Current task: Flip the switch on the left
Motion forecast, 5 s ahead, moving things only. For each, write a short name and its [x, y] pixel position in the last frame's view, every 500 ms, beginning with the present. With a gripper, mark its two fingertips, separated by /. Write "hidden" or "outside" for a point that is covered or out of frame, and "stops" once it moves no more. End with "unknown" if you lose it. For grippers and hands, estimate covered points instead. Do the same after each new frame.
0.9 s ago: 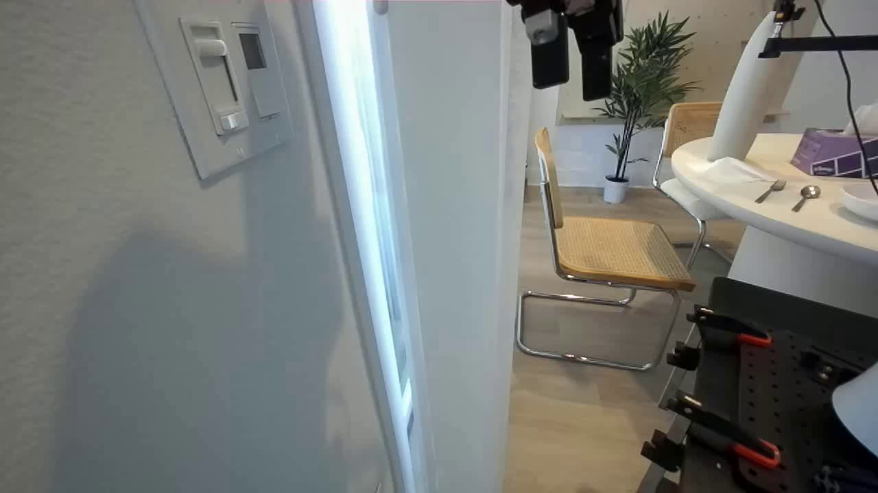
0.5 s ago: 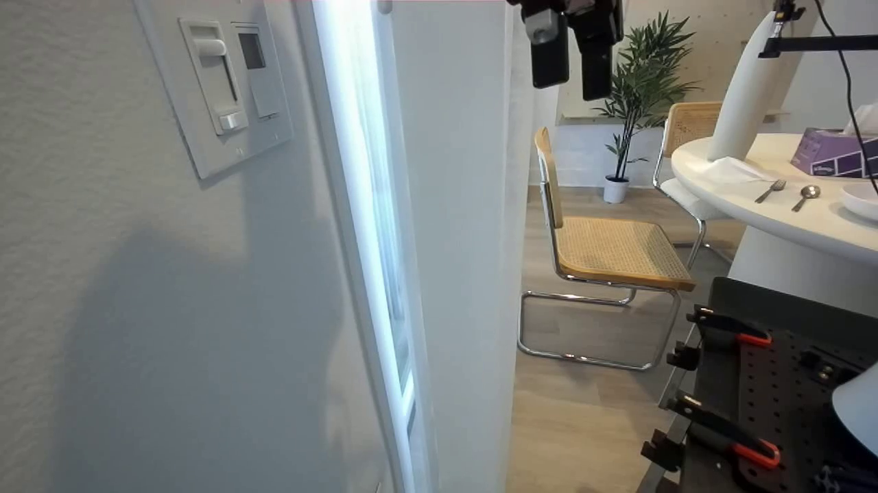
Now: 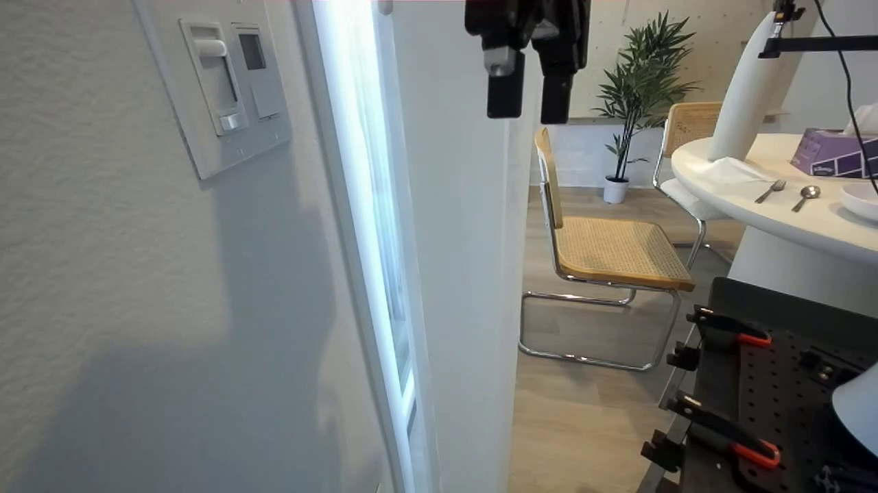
black robot gripper: [503, 114]/[554, 120] [433, 134]/[490, 131] [396, 132]/[438, 130] [361, 128]/[386, 128] [326, 126]/[337, 127] [293, 135]/[304, 135] [262, 142]/[273, 142] [250, 140]/[261, 141] [237, 138]/[248, 140] [268, 161]/[279, 161] [299, 183]/[309, 182]

